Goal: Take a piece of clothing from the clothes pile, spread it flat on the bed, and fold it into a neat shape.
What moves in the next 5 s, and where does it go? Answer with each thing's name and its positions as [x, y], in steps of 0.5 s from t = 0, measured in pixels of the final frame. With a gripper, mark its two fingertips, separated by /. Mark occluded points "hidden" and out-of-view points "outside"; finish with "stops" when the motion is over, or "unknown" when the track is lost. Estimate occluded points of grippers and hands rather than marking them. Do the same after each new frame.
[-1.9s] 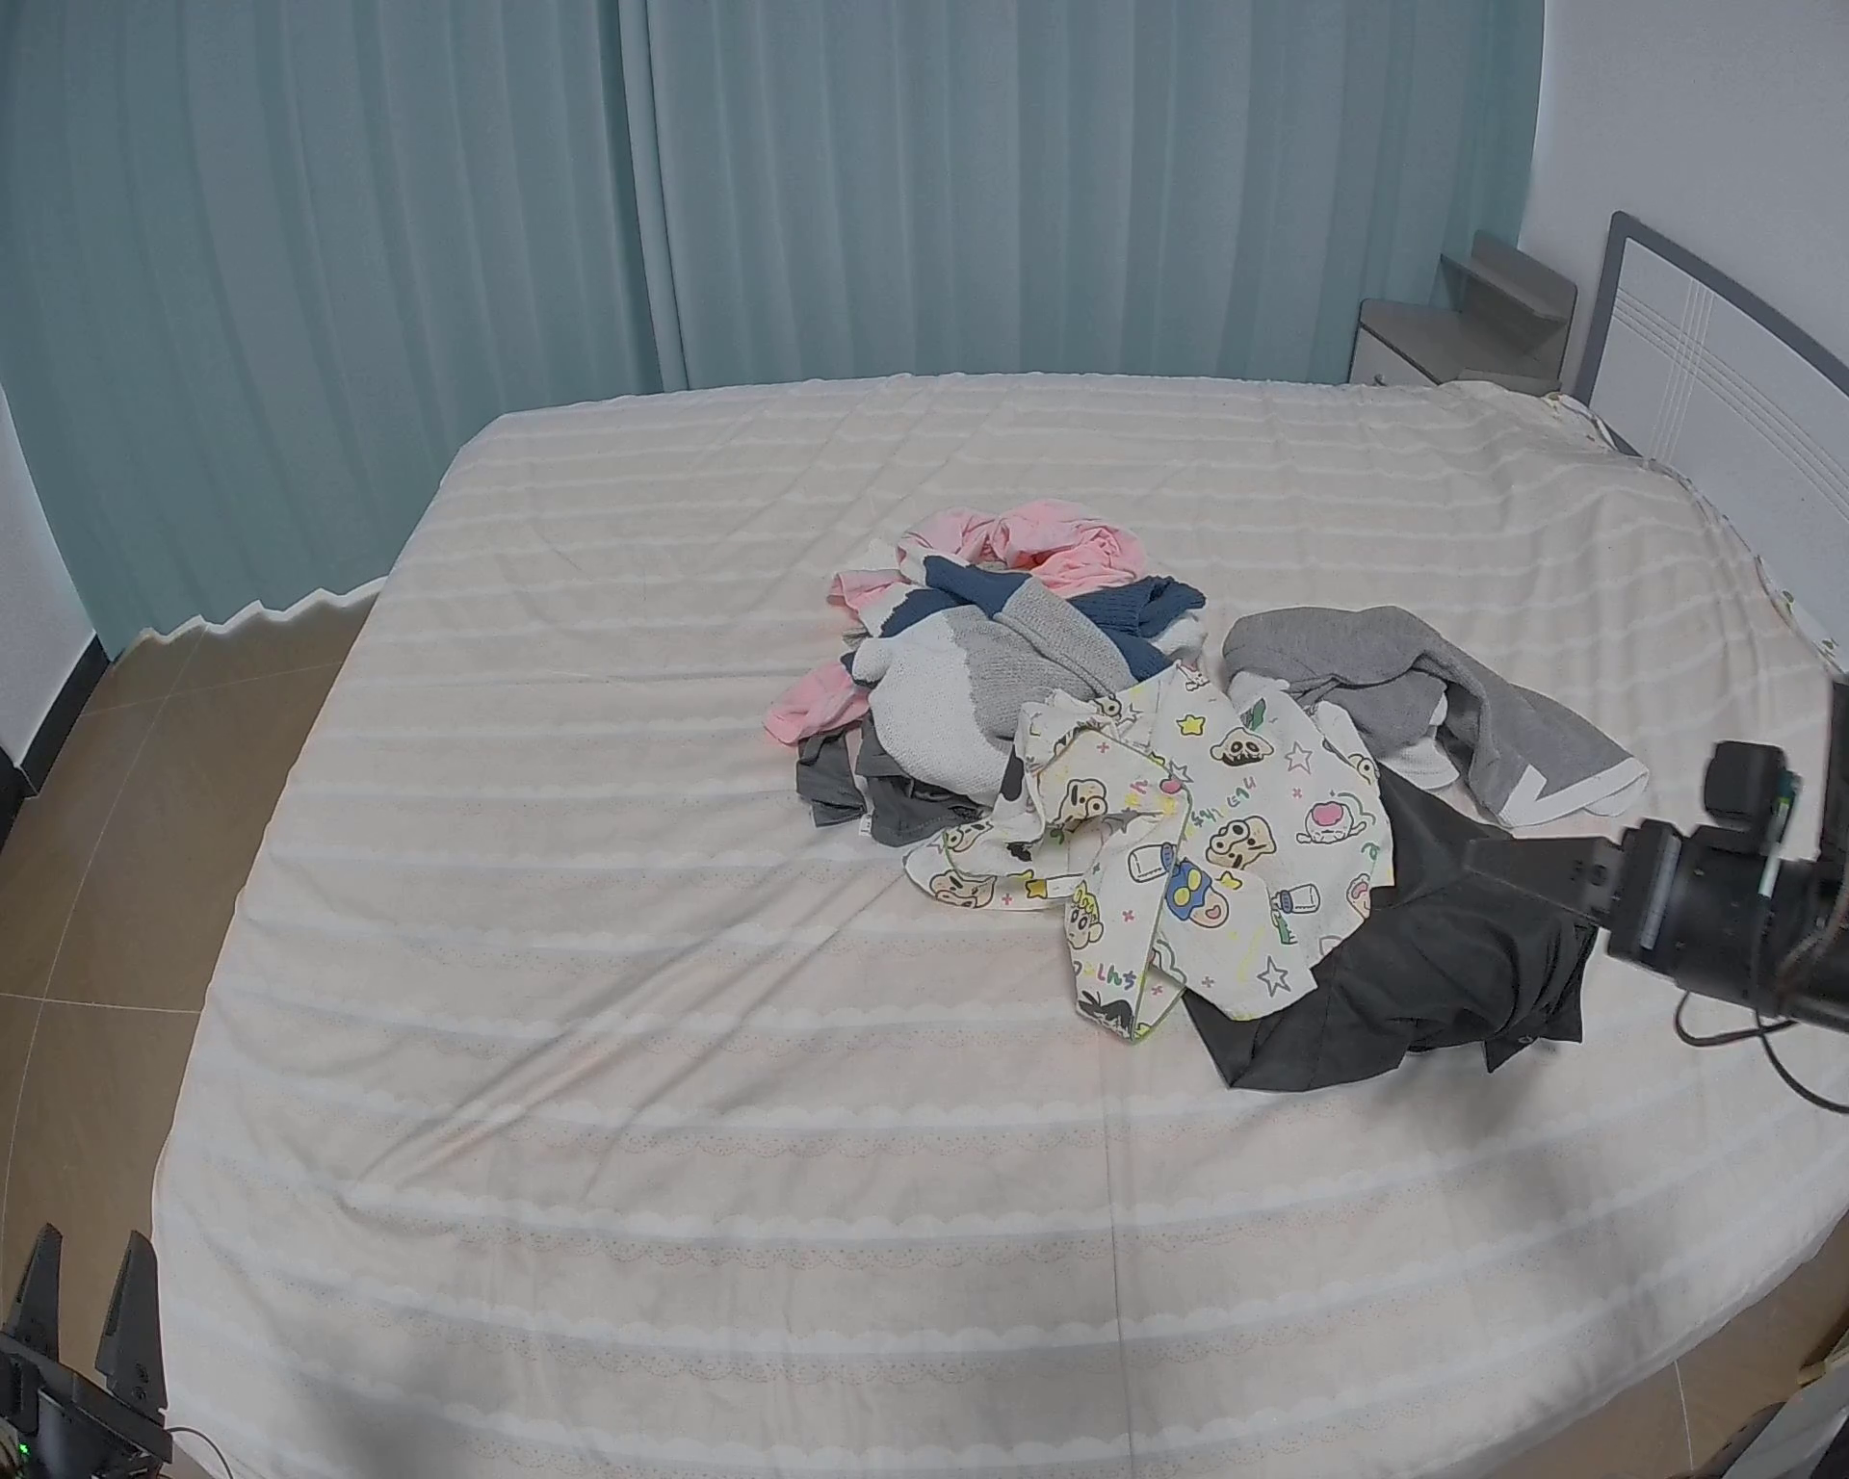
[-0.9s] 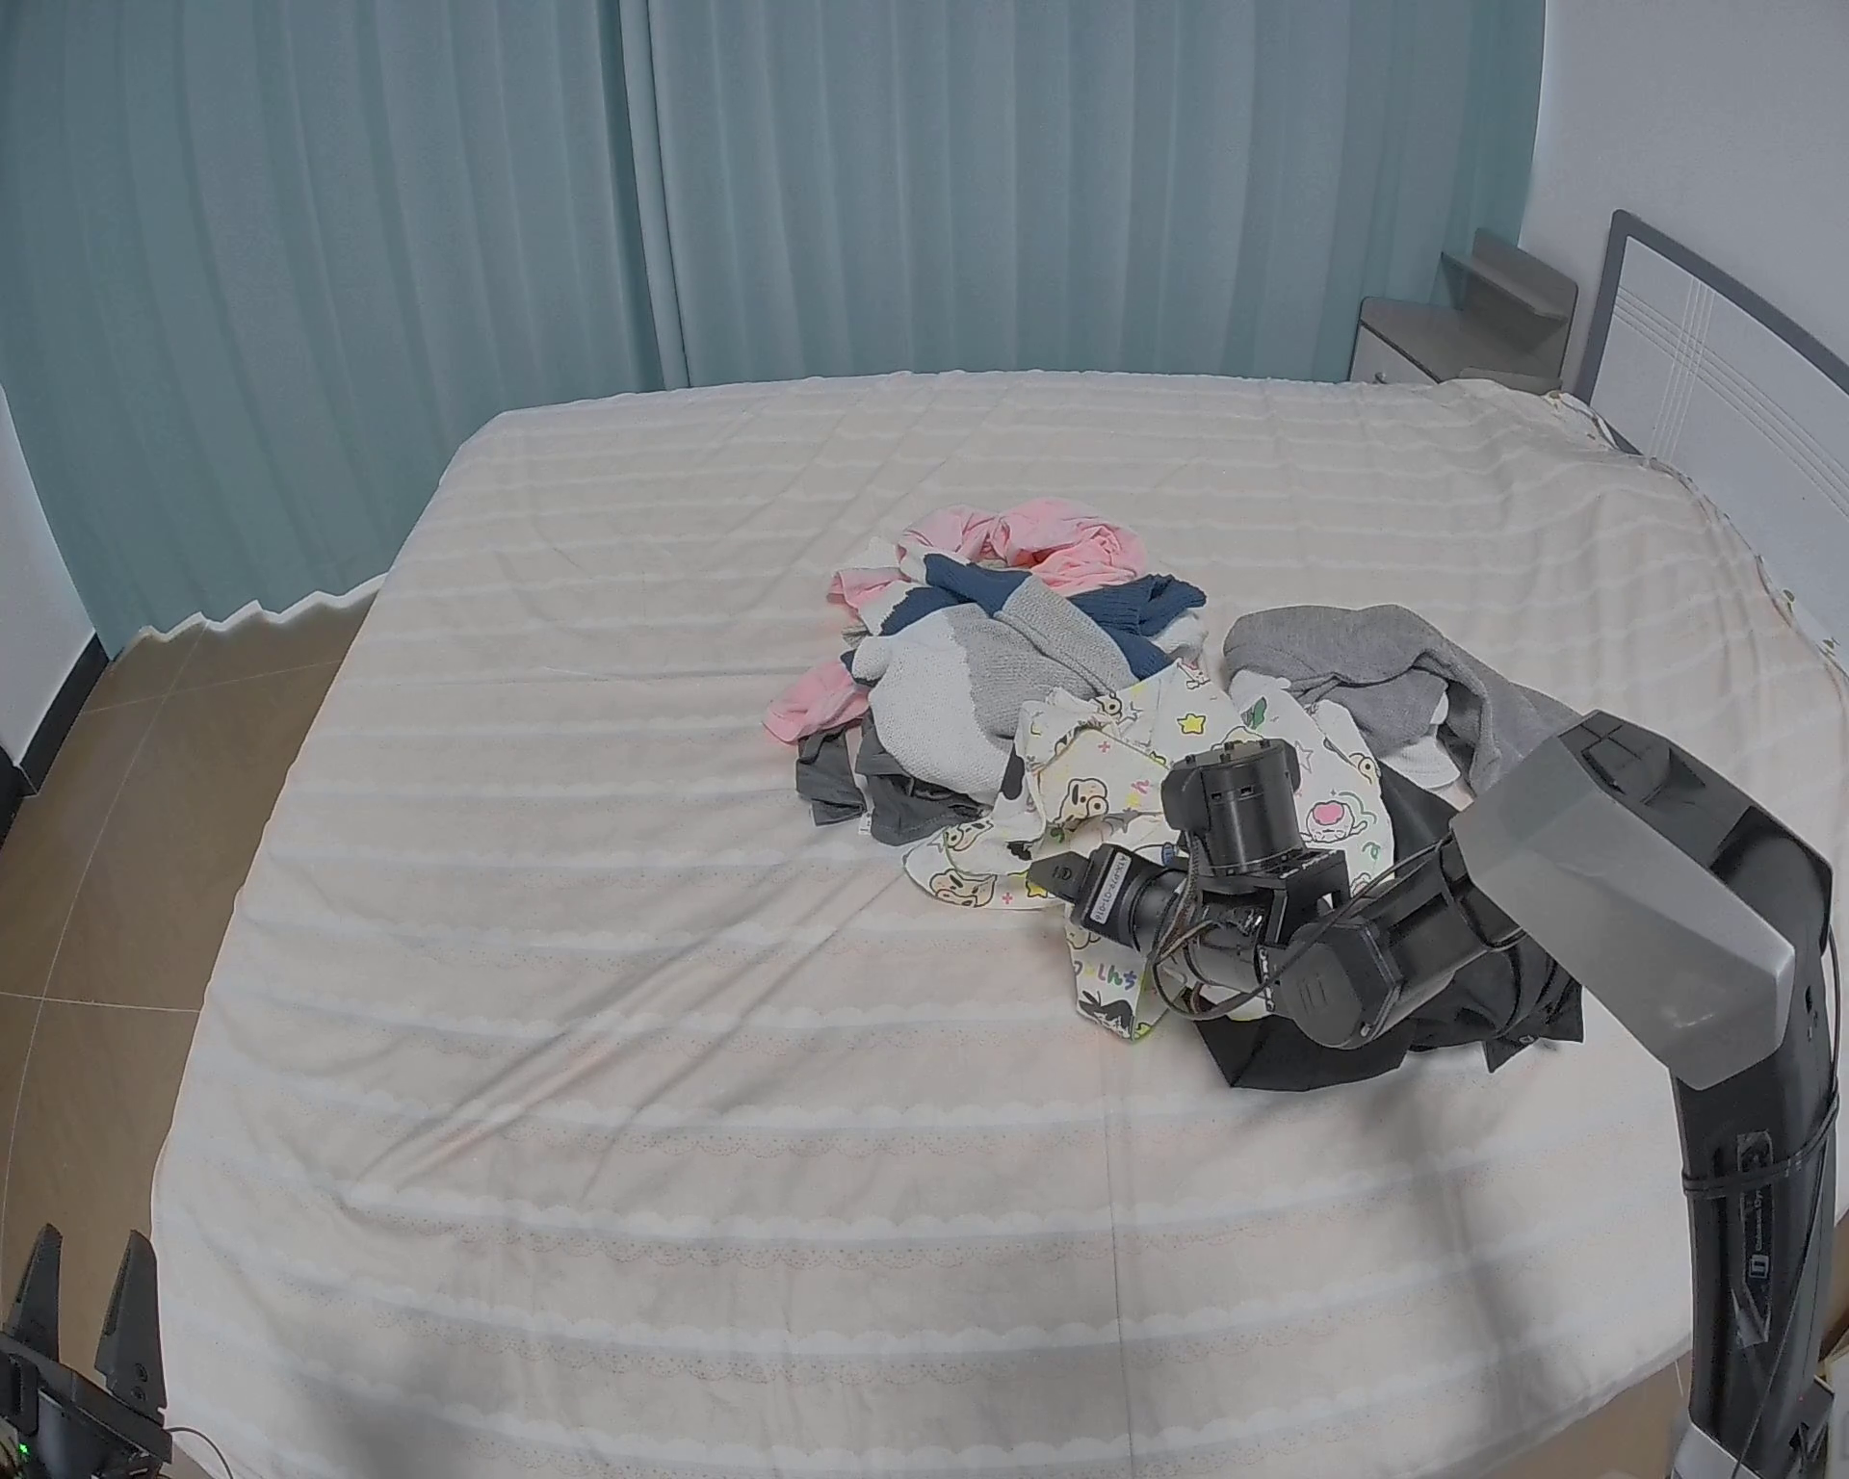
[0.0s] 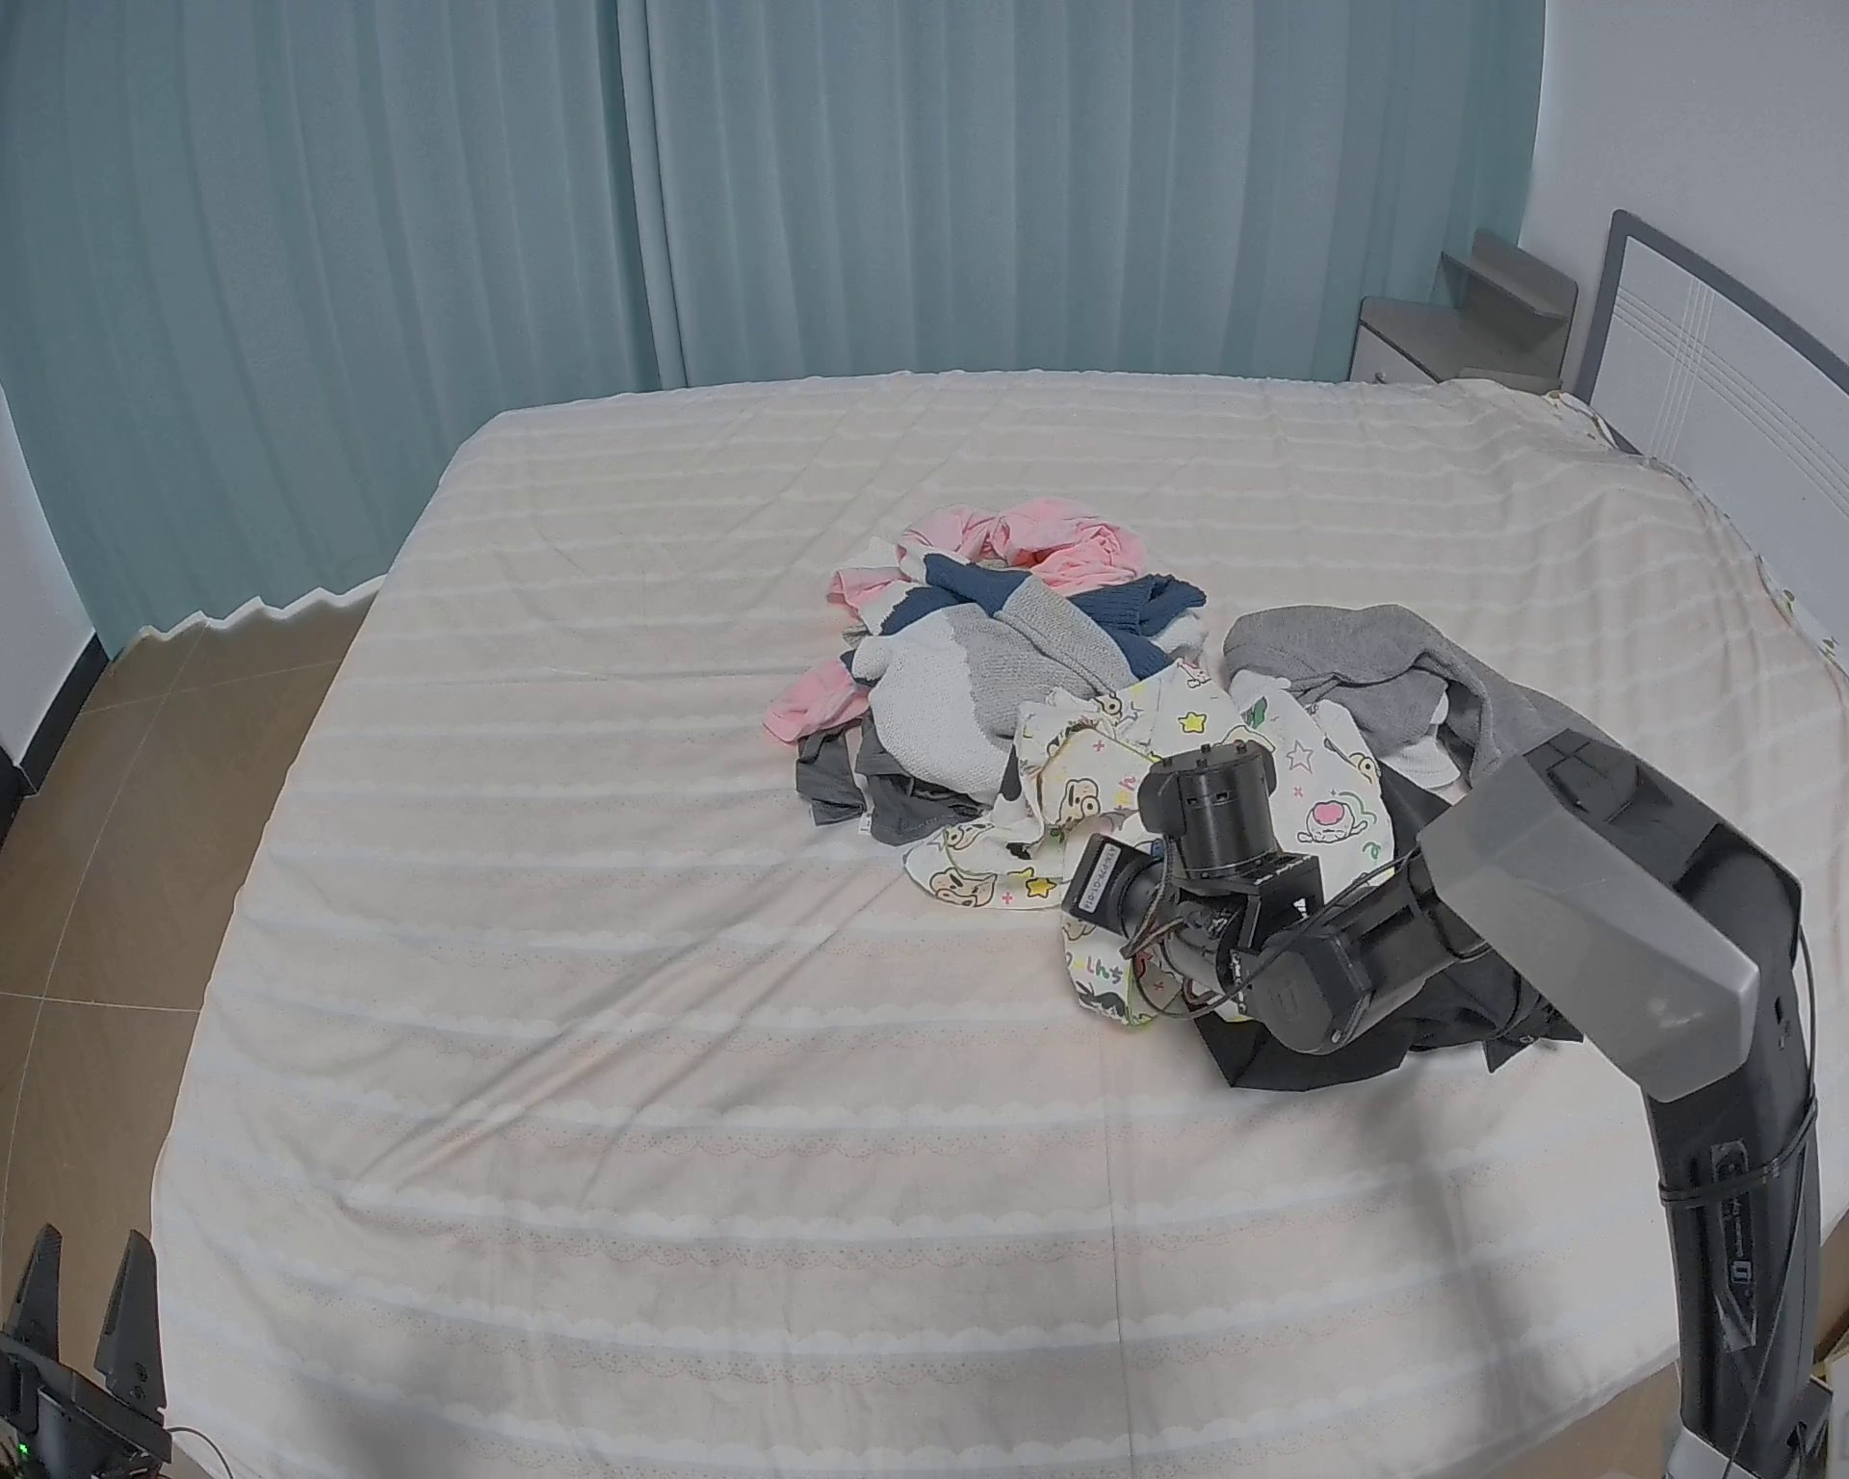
white cartoon-print pajama shirt: [1182, 838] [1178, 805] [1208, 704] [1225, 648] [1205, 772] [1184, 896] [1124, 1098] [1063, 1300] [1069, 1300] [1078, 1178] [1078, 1162]
robot's left gripper: [54, 1238]/[136, 1248] [54, 1238]/[136, 1249] [54, 1238]/[137, 1249] [34, 1196]/[113, 1270] [101, 1039]/[145, 1186] [340, 966]/[375, 1046] [497, 915]/[554, 919] [709, 1003]/[749, 1068] [830, 1163]/[865, 1275] [783, 1319]/outside [764, 1077]/[846, 1176]
robot's right gripper: [1098, 860]/[1104, 862] [1167, 681]/[1174, 685] [1278, 323]/[1284, 330] [1314, 143]/[1318, 153] [1242, 241]/[1247, 253] [1179, 519]/[1181, 531] [1166, 1012]/[1163, 1007] [866, 1374]/[874, 1356] [882, 1235]/[890, 1224] [1010, 944]/[1015, 942] [998, 991]/[1003, 988]

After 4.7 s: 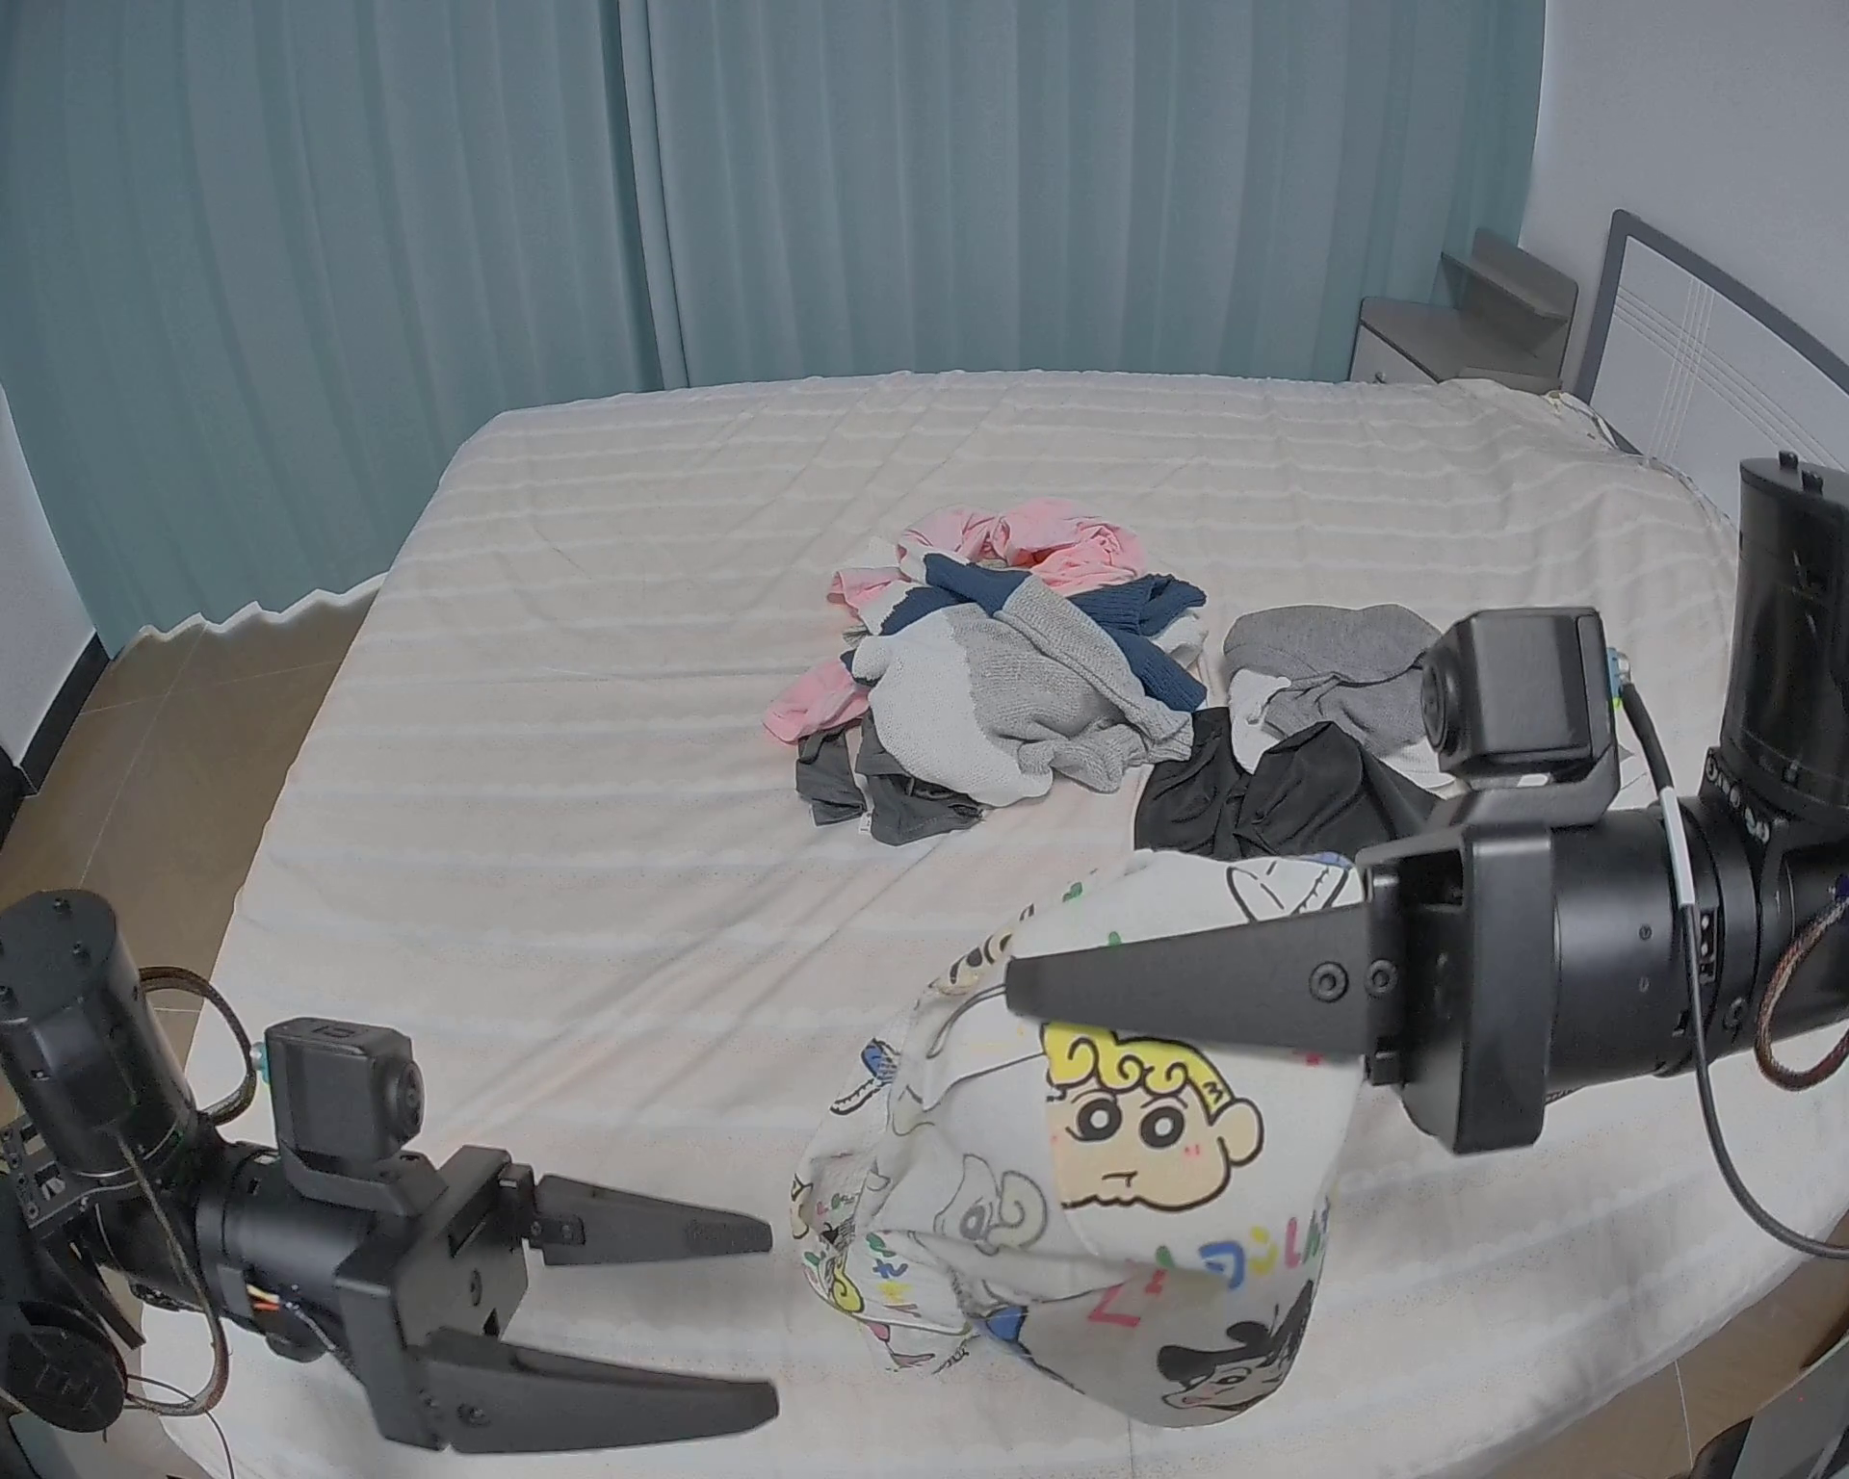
white cartoon-print pajama shirt: [1075, 1141] [1081, 1176] [1070, 1143] [1059, 1111] [976, 1017] [815, 982] [780, 1028] [679, 1049] [597, 1064] [592, 1055] [587, 1046]
robot's left gripper: [748, 1230]/[745, 1402] [804, 1036]/[905, 1123] [867, 1031]/[976, 1110] [906, 1064]/[911, 1068] [693, 873]/[697, 875] [471, 713]/[470, 712] [410, 780]/[409, 781] [367, 747]/[365, 747] [342, 740]/[339, 741] [324, 689]/[321, 689] [339, 697]/[334, 695]
robot's right gripper: [1011, 951]/[1016, 949] [990, 1010]/[995, 1006] [988, 1013]/[993, 1008] [1014, 979]/[1019, 976] [1088, 826]/[1093, 827] [1047, 718]/[1053, 721] [1027, 758]/[1033, 761] [936, 760]/[1050, 799] [966, 851]/[1081, 861] [1000, 1100]/[1104, 984] [987, 1212]/[1070, 1042]

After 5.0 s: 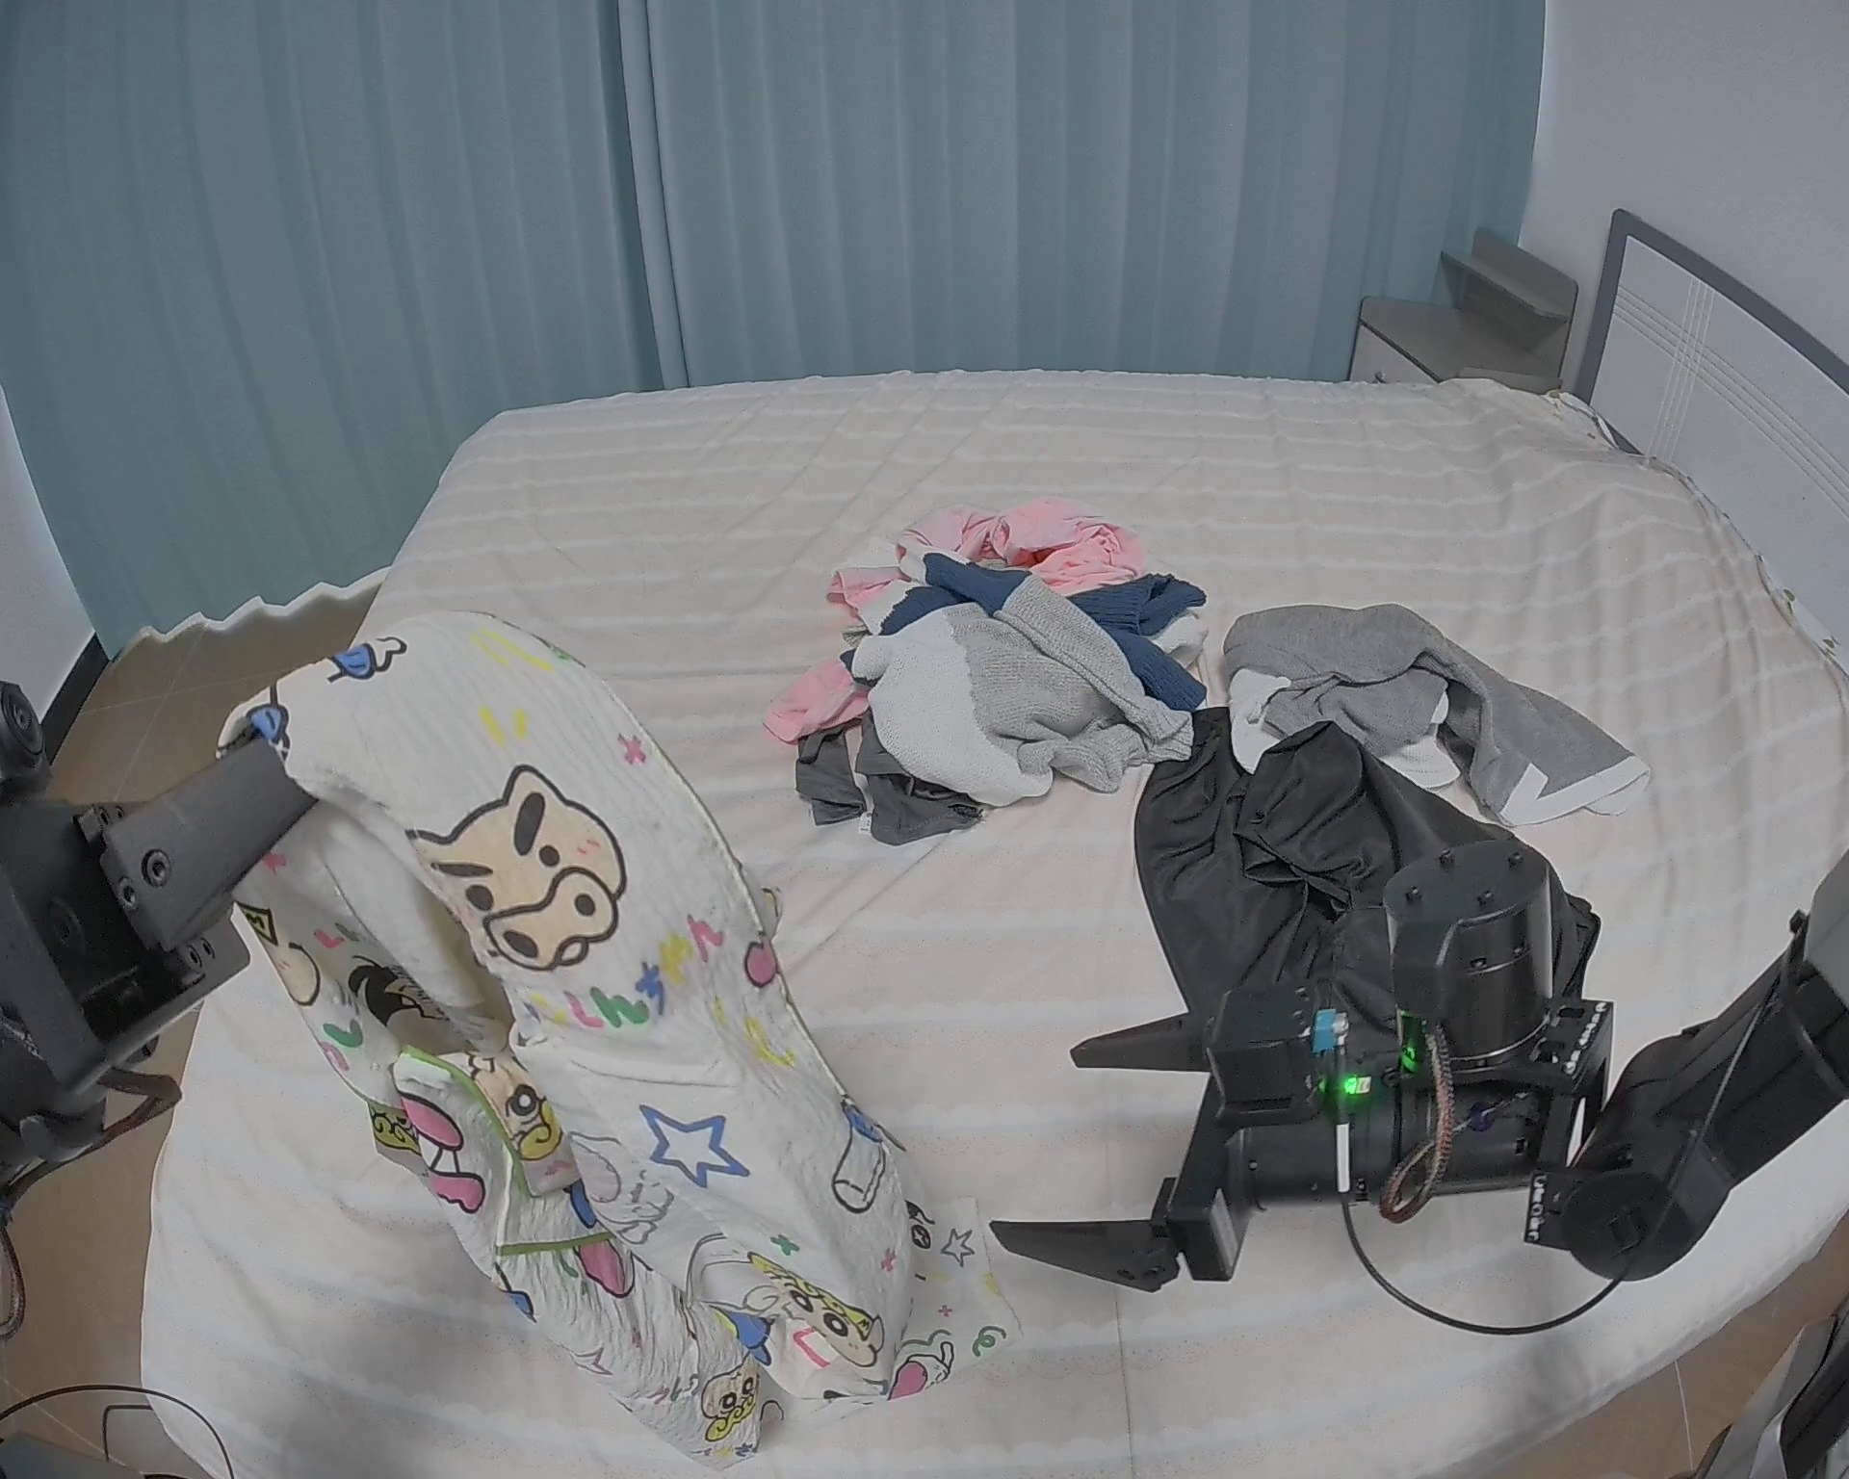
white cartoon-print pajama shirt: [587, 1046] [578, 1028] [587, 1043] [595, 1028] [618, 1098] [630, 1115] [707, 1174] [785, 1233] [787, 1268] [777, 1292] [772, 1300]
robot's left gripper: [339, 697]/[334, 695] [340, 667]/[335, 664] [362, 686]/[358, 684] [367, 697]/[364, 694] [379, 787]/[378, 784] [332, 807]/[333, 804] [314, 883]/[334, 814] [244, 862]/[304, 835] [475, 966]/[575, 1066] [704, 1043]/[819, 1151] [771, 1131]/[875, 1228]
robot's right gripper: [987, 1212]/[1070, 1042] [872, 1265]/[949, 1087] [801, 1263]/[880, 1076] [815, 1165]/[821, 1151] [855, 1128]/[860, 1117] [914, 1118]/[919, 1106] [928, 1096]/[933, 1084] [921, 1096]/[926, 1084] [851, 1247]/[855, 1234] [817, 1367]/[819, 1354] [808, 1369]/[811, 1356]

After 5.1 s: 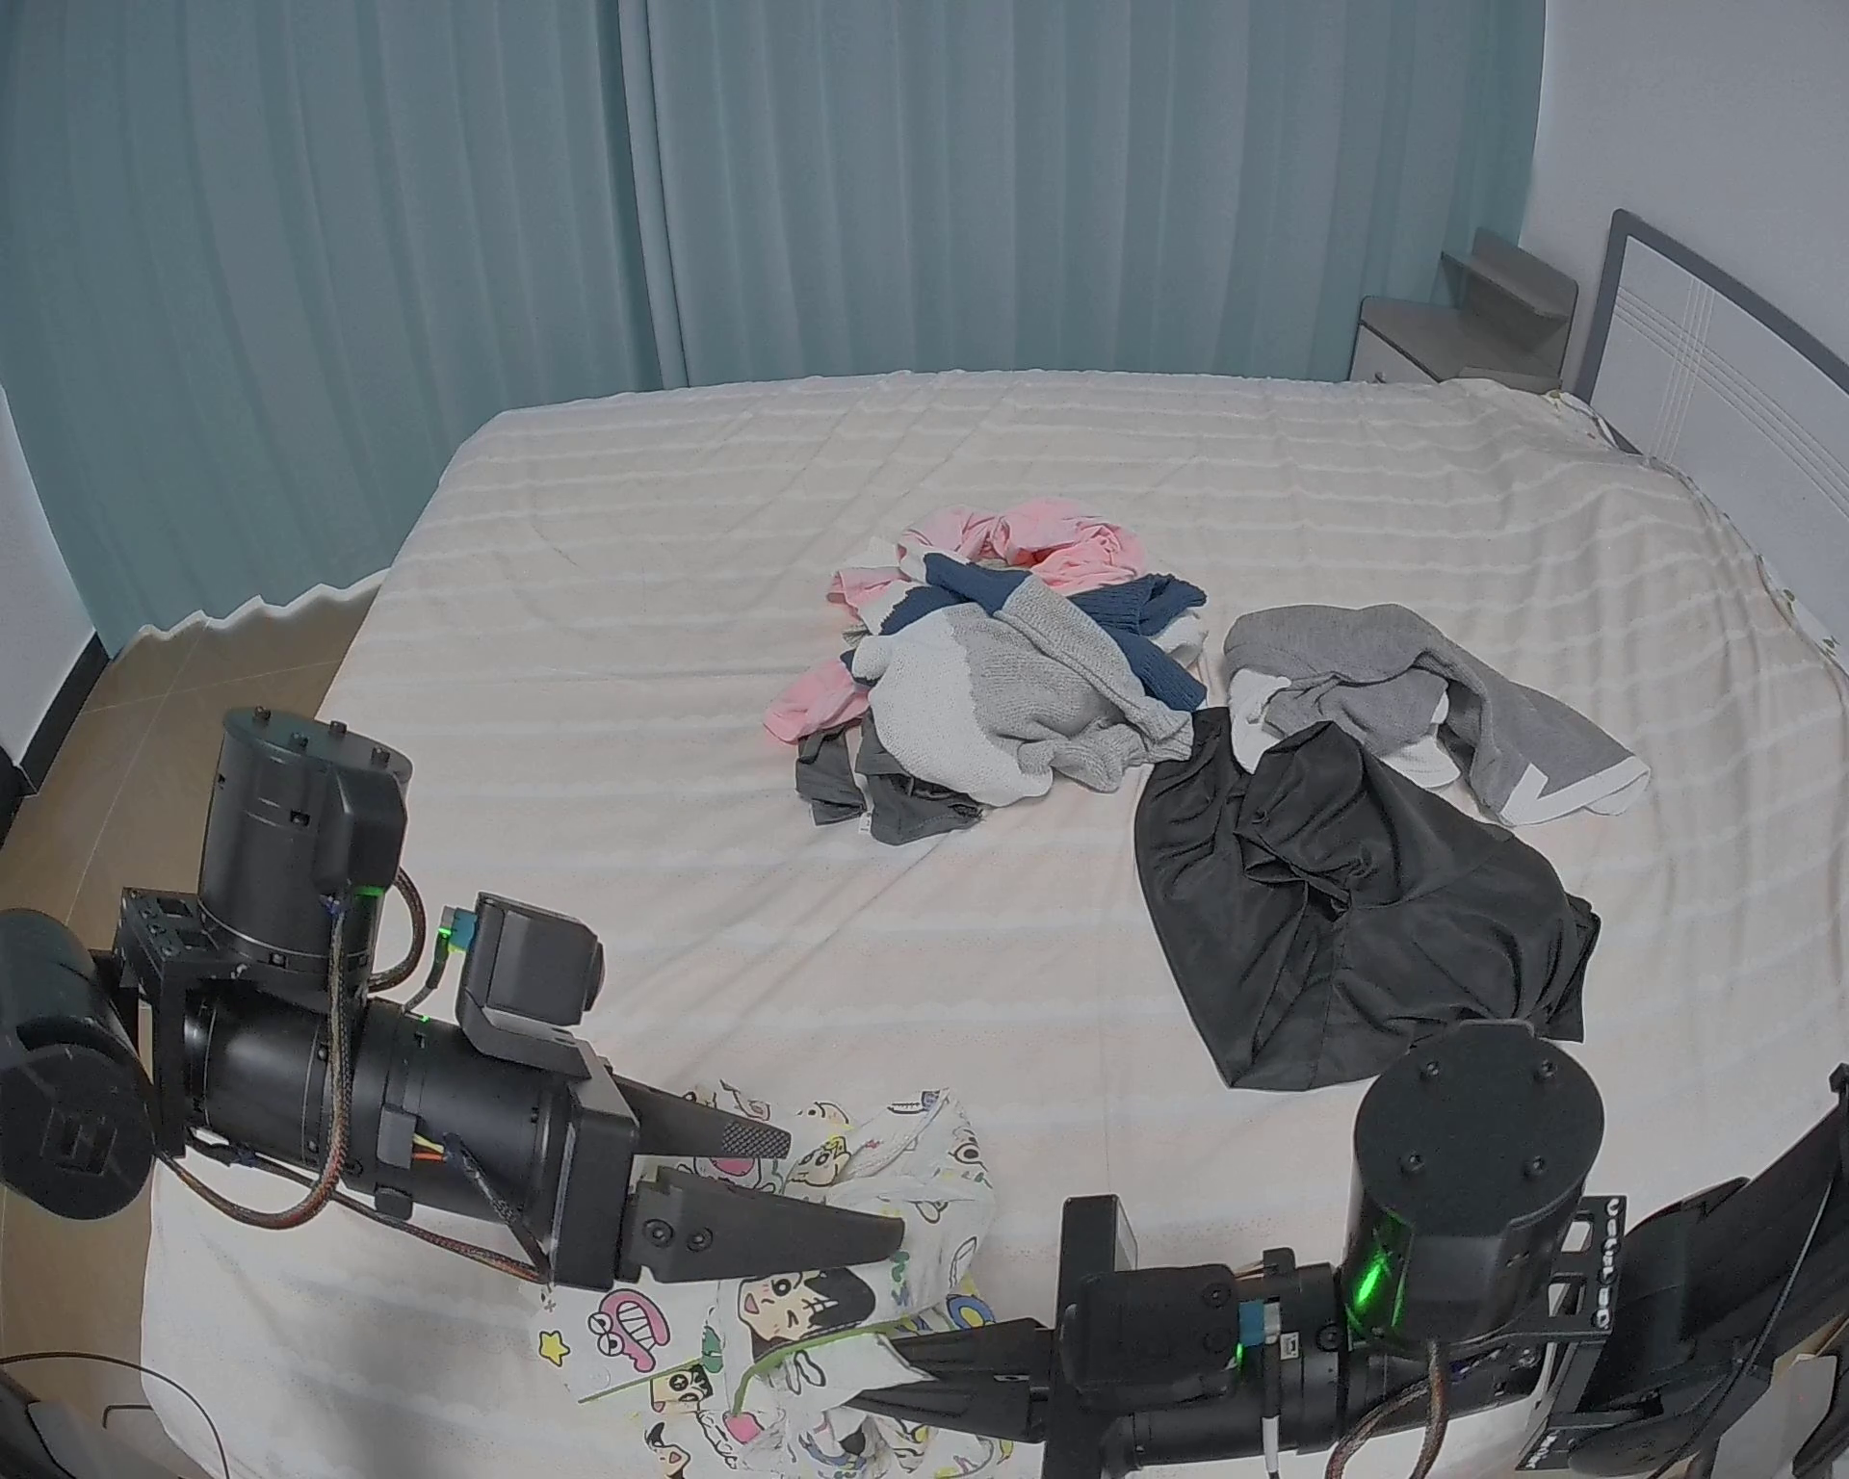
white cartoon-print pajama shirt: [771, 1300] [768, 1297] [774, 1291] [759, 1225] [743, 1159] [712, 966] [683, 707] [666, 618] [613, 587] [554, 582] [535, 580]
robot's left gripper: [776, 1142]/[880, 1237] [815, 1178]/[921, 1261] [871, 1234]/[876, 1238] [839, 1191]/[843, 1195] [730, 888]/[733, 889] [612, 377]/[614, 370] outside outside outside outside outside
robot's right gripper: [809, 1366]/[812, 1353] [800, 1350]/[803, 1337] [806, 1326]/[809, 1313] [837, 1279]/[846, 1254] [816, 1328]/[909, 1094] [875, 1314]/[969, 1117] [827, 1268]/[928, 1101] [861, 1227]/[959, 1073] [880, 1183]/[962, 1034] [841, 1252]/[910, 1096] [784, 1302]/[844, 1136]

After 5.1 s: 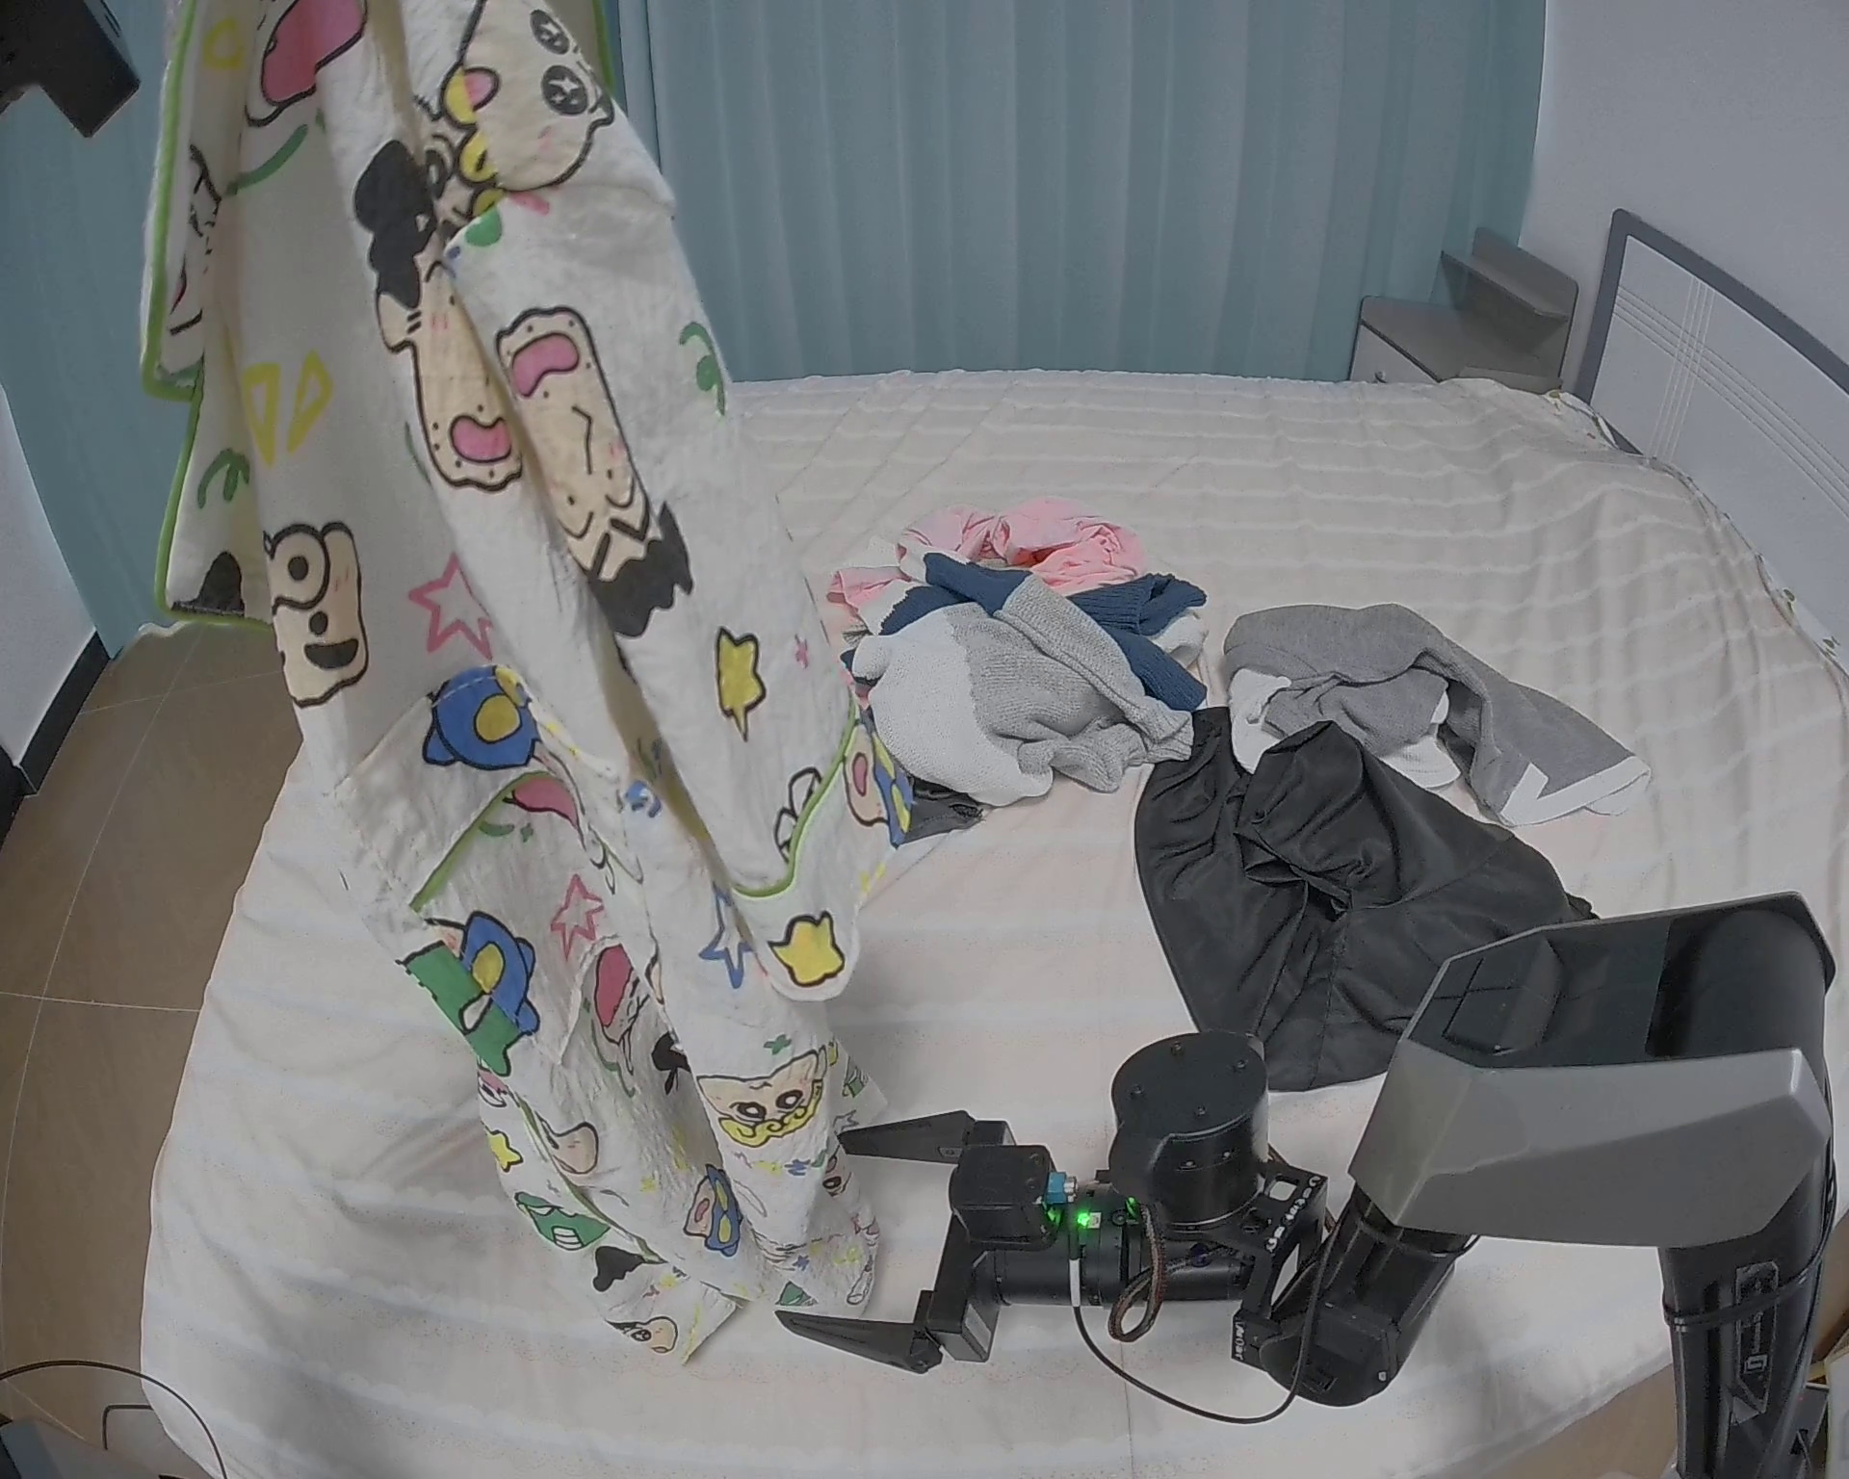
white cartoon-print pajama shirt: [537, 578] [540, 581] [535, 578] [571, 669] [607, 760] [708, 758] [809, 756] [892, 759] [904, 783] [884, 800] [871, 815]
robot's left gripper: outside outside outside outside outside [253, 54]/[257, 46] [217, 220]/[221, 213] [211, 433]/[216, 429] [210, 483]/[215, 479] [199, 506]/[204, 502] [184, 530]/[189, 526]
robot's right gripper: [774, 1297]/[834, 1131] [765, 1302]/[824, 1134] [815, 1221]/[818, 1213] [935, 1108]/[939, 1100] [1114, 857]/[1120, 850] [1251, 600]/[1258, 595] [1379, 399]/[1386, 396] [1466, 295]/[1472, 295] [1486, 317]/[1492, 316] [1489, 342]/[1495, 341] [1489, 368]/[1495, 368]

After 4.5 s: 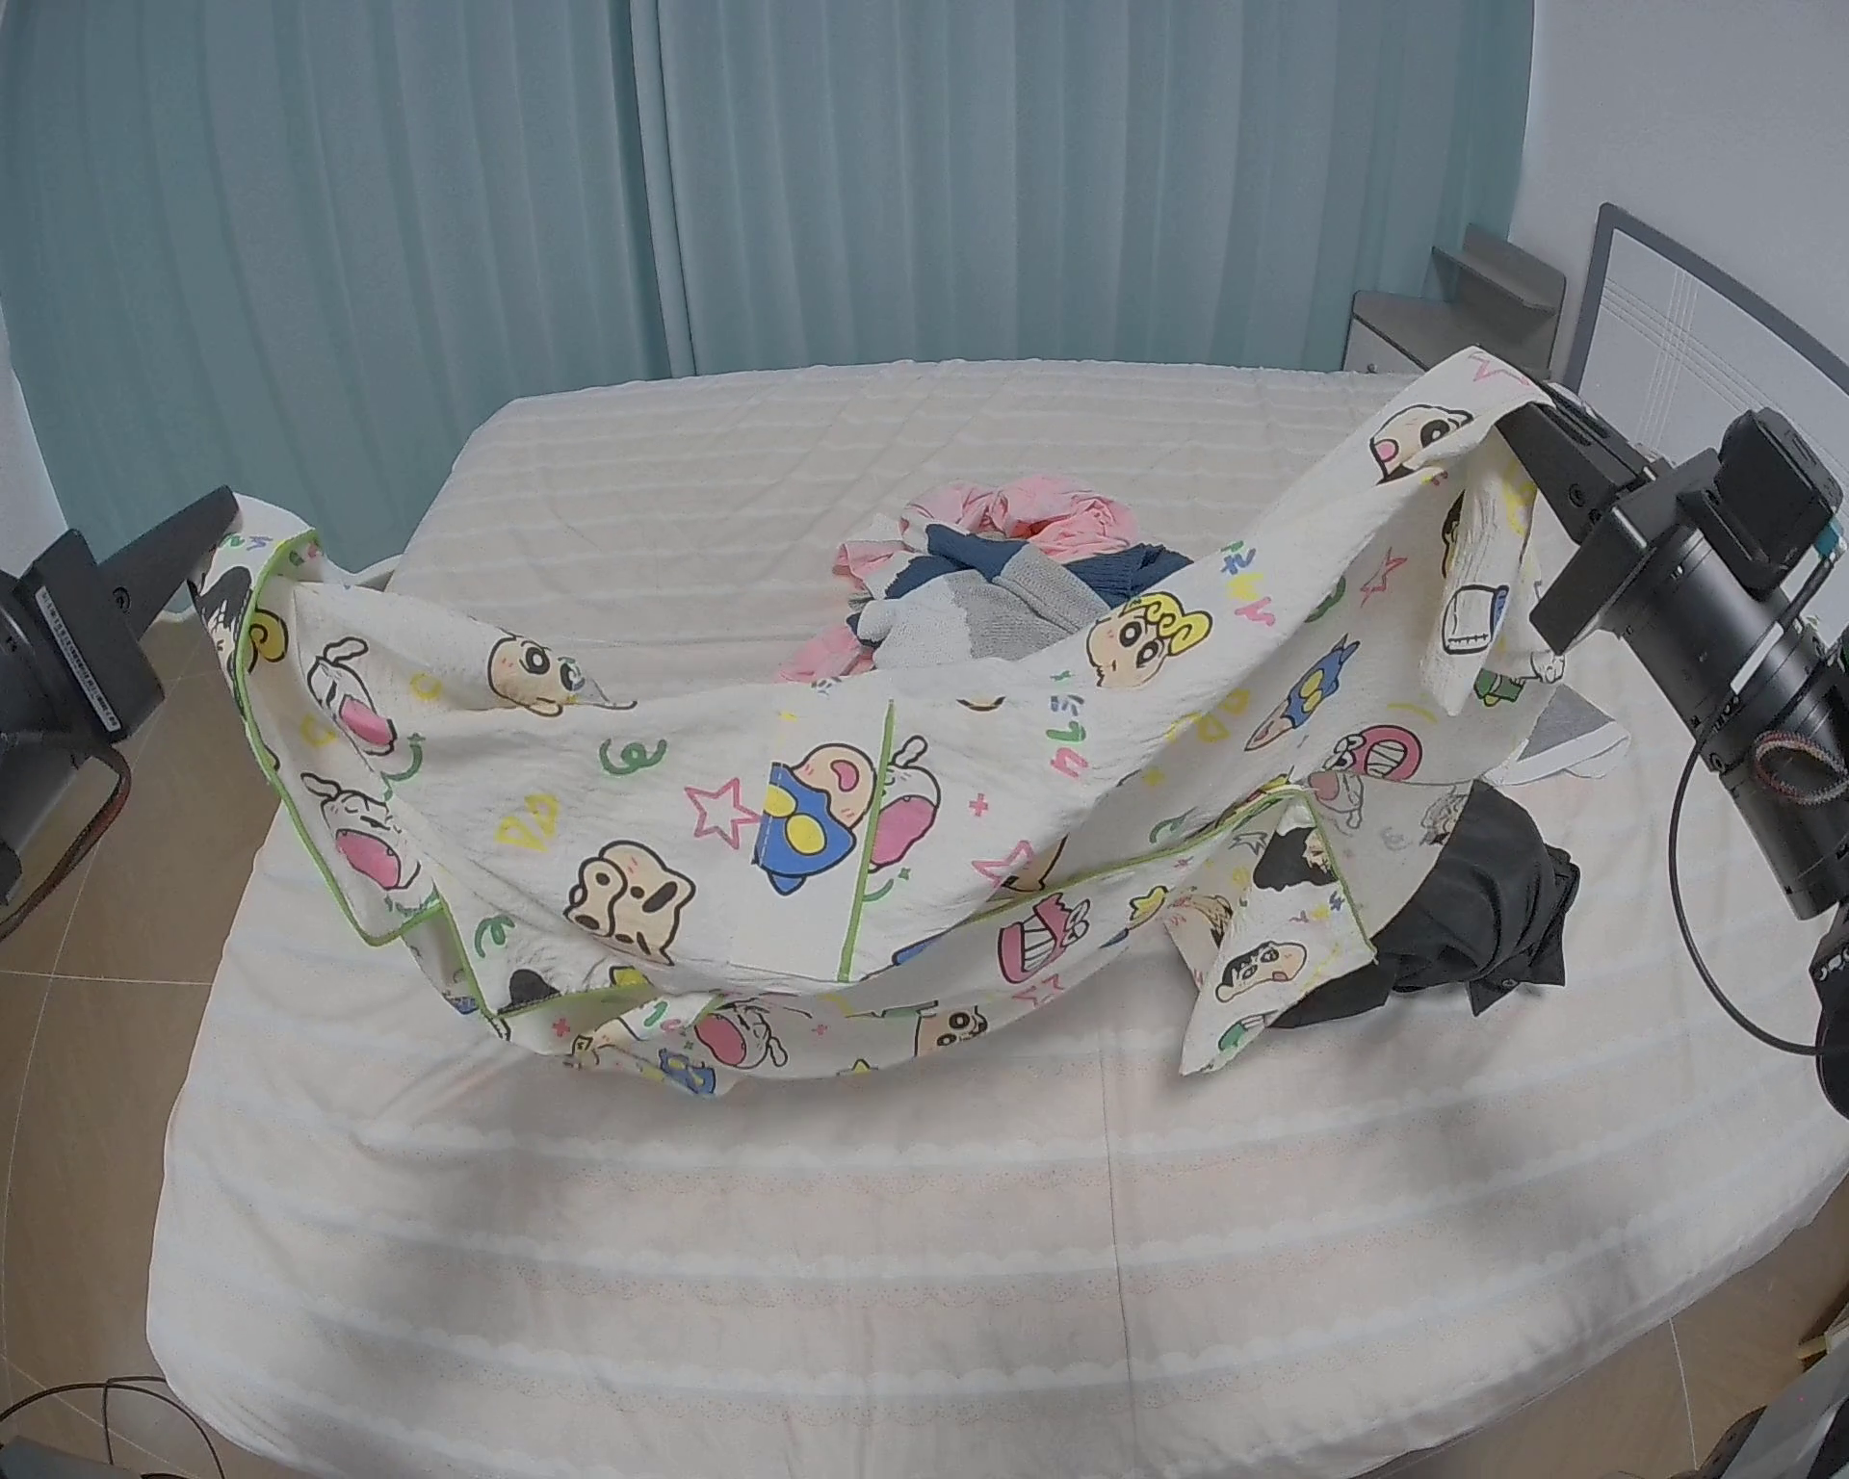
white cartoon-print pajama shirt: [884, 800] [871, 815] [858, 831] [848, 848] [837, 837] [838, 853] [849, 969] [842, 1080] [841, 1102] [859, 1105] [886, 1126]
robot's left gripper: [199, 506]/[204, 502] [184, 530]/[189, 526] [148, 549]/[153, 545] [127, 557]/[131, 553] [124, 562]/[128, 558] [97, 578]/[100, 574] [57, 686]/[60, 684] [108, 901]/[112, 902] [172, 898]/[177, 898] [267, 762]/[273, 760] [348, 738]/[355, 737]
robot's right gripper: [1489, 342]/[1495, 341] [1489, 368]/[1495, 368] [1481, 382]/[1487, 381] [1471, 398]/[1477, 397] [1473, 398]/[1479, 397] [1512, 365]/[1517, 365] [1551, 437]/[1556, 435] [1493, 700]/[1499, 696] [1419, 758]/[1425, 754] [1370, 704]/[1376, 701] [1337, 709]/[1343, 706]

